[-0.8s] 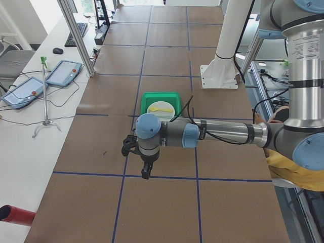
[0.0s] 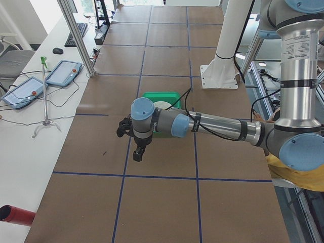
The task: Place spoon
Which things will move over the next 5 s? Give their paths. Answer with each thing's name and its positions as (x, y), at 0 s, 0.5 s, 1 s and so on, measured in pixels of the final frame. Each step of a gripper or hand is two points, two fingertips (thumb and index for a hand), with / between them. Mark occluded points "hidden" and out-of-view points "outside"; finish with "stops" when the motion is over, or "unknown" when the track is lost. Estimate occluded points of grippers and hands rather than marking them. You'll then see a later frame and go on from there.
yellow spoon: hidden (161, 109) (161, 109) (161, 109) (161, 109) (161, 109) (161, 109) (161, 109) (161, 109) (159, 104) (158, 98)
robot gripper: (137, 161)/(140, 156) (142, 132)/(143, 129) (150, 118)/(150, 115) (157, 115)/(157, 112) (158, 114)/(158, 111) (159, 113)/(159, 110) (159, 112)/(160, 110) (159, 112)/(160, 110) (159, 111)/(160, 110) (158, 105)/(159, 104) (158, 99)/(158, 98)
human hand on the right: outside (268, 126)/(265, 120) (268, 125)/(265, 120) (268, 125)/(266, 120) (269, 125)/(266, 120) (269, 126)/(266, 121) (269, 126)/(266, 121) (266, 123)/(263, 118) (263, 119)/(259, 114) stops

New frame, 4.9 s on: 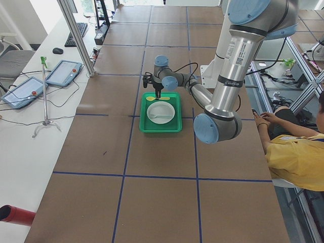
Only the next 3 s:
robot gripper: (157, 99)/(158, 98) (159, 101)/(159, 99) (157, 104)/(158, 101) (146, 123)/(147, 119) (144, 159)/(146, 154) (144, 178)/(146, 172) (146, 181)/(148, 175)
human hand on the right: (263, 118)/(260, 114) (258, 116)/(255, 112) (255, 117)/(252, 112) (258, 118)/(255, 114) (264, 116)/(261, 112) outside outside

